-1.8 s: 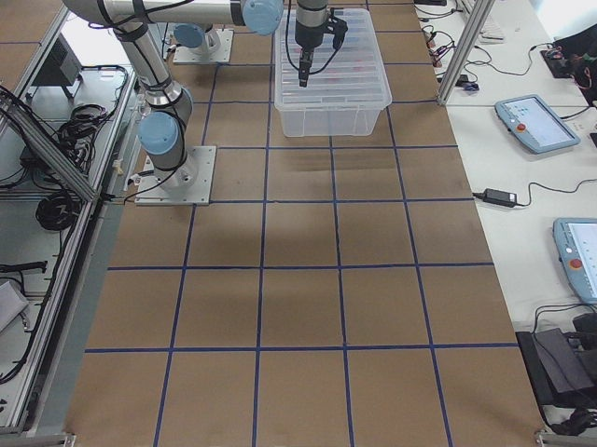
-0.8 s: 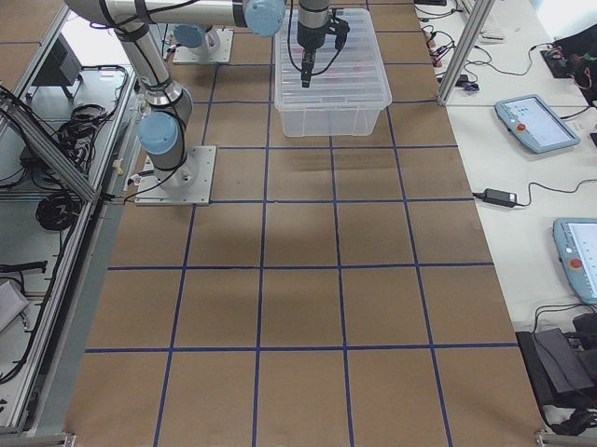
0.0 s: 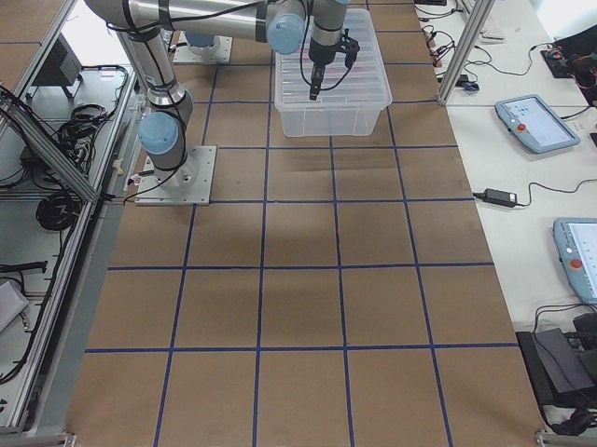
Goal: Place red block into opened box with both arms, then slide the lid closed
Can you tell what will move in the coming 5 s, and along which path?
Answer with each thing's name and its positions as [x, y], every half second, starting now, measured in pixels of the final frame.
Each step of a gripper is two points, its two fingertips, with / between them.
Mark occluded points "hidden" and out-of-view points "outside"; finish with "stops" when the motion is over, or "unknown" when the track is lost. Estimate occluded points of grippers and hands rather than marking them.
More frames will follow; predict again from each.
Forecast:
clear plastic box lid: [330, 56] [330, 56] [330, 56] [330, 56] [330, 56] [330, 58] [331, 64] [332, 74] [332, 85] [332, 93] [332, 96]
robot's left gripper: outside outside outside [328, 4]/[335, 13] [325, 18]/[330, 27] [322, 24]/[325, 32] [326, 20]/[327, 24] outside [341, 3]/[341, 7] [339, 22]/[340, 26] [333, 35]/[334, 39]
robot's right gripper: [316, 80]/[313, 99] [333, 93]/[330, 112] [334, 100]/[331, 119] [333, 102]/[331, 120] [333, 104]/[331, 123] [335, 107]/[333, 125] [335, 114]/[335, 133] [336, 132]/[338, 152] [335, 144]/[340, 165] [334, 151]/[340, 173] [333, 156]/[339, 177]

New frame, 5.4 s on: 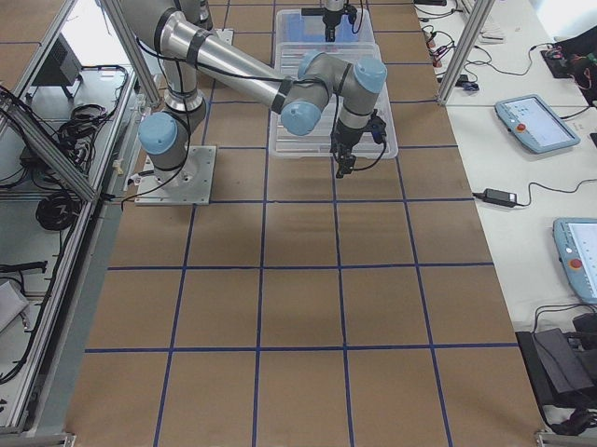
clear plastic box lid: [332, 98] [332, 98] [332, 98] [332, 98] [332, 98] [332, 97] [332, 97] [332, 95] [333, 84] [333, 74] [333, 67]
robot's left gripper: [327, 46]/[328, 51] [327, 46]/[328, 54] [329, 13]/[331, 25] outside outside outside outside stops
robot's right gripper: [333, 156]/[339, 178] [339, 150]/[343, 171] [341, 138]/[346, 159] [343, 141]/[347, 163] [342, 154]/[345, 177] [343, 170]/[345, 193] [337, 162]/[340, 185] [336, 158]/[339, 181] [338, 147]/[341, 169] [340, 130]/[341, 149] [339, 120]/[339, 138]

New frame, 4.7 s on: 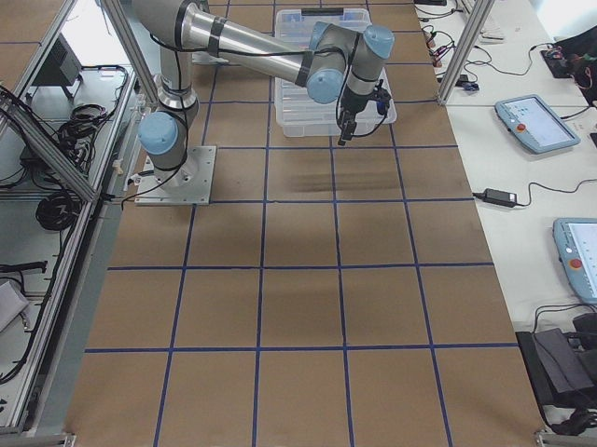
clear plastic box lid: [333, 70] [332, 65] [332, 59] stops
robot's right gripper: [340, 125]/[341, 144] [339, 117]/[338, 134] [339, 113]/[338, 130] [339, 109]/[338, 127] [345, 95]/[344, 113] [336, 72]/[336, 90] [318, 69]/[317, 86] [314, 67]/[313, 85] [313, 65]/[312, 83] [312, 63]/[311, 81] [311, 60]/[310, 79]

